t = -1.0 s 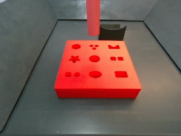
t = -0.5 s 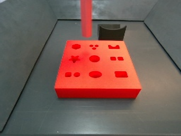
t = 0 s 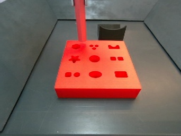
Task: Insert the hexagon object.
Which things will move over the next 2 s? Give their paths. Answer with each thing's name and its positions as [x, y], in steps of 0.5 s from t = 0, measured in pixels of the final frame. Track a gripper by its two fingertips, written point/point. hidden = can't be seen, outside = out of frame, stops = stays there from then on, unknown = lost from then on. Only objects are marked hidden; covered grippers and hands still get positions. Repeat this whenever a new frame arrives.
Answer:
red hexagonal peg: [81, 17] [74, 24] [74, 30] [74, 35] [76, 39]
robot gripper: [73, 6]/[86, 5] [66, 15]/[79, 14] [67, 21]/[79, 20] [67, 26]/[79, 26] [70, 31]/[81, 31]

